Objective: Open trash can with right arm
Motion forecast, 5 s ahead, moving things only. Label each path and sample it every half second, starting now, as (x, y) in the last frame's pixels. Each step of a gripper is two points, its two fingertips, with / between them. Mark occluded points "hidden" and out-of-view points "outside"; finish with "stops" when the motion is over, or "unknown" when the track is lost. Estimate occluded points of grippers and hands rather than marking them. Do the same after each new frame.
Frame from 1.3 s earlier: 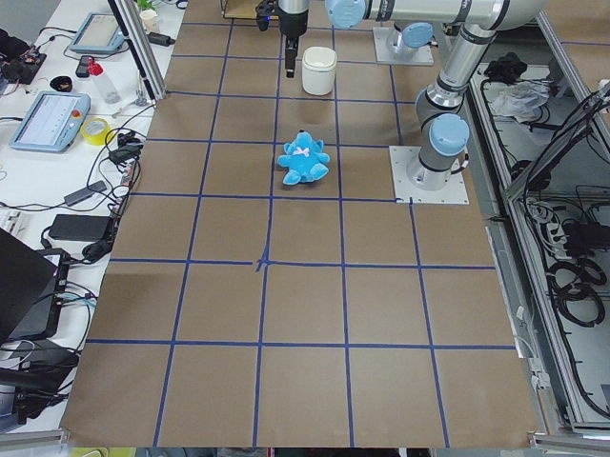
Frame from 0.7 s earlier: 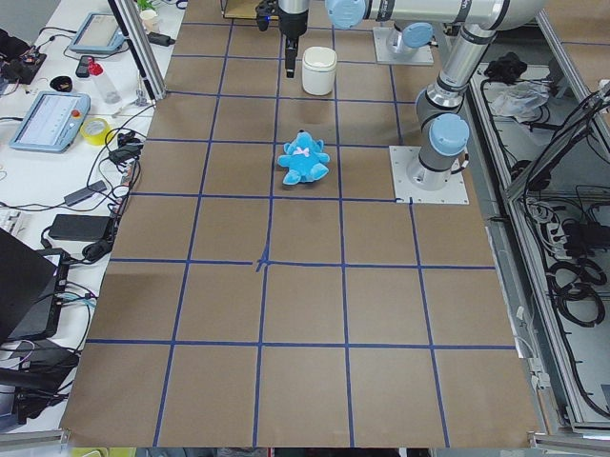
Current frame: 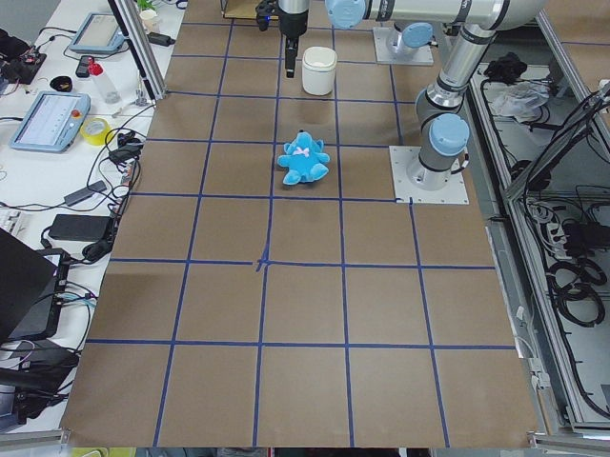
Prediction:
robot's right gripper: outside outside outside (296, 7)/outside (310, 22)/(310, 21) (315, 41)/(315, 40) (312, 46)/(312, 46) (317, 50)/(317, 50) (319, 52)/(319, 52) (320, 55)/(320, 55) (318, 44)/(318, 43)

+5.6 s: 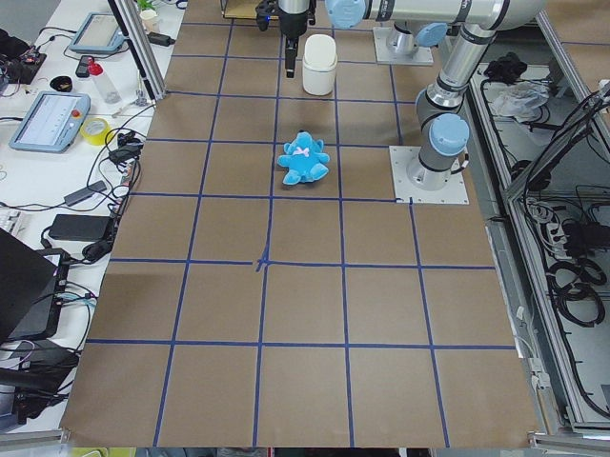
robot's right gripper: (311, 23)/(311, 23) outside outside outside outside outside outside outside outside outside outside

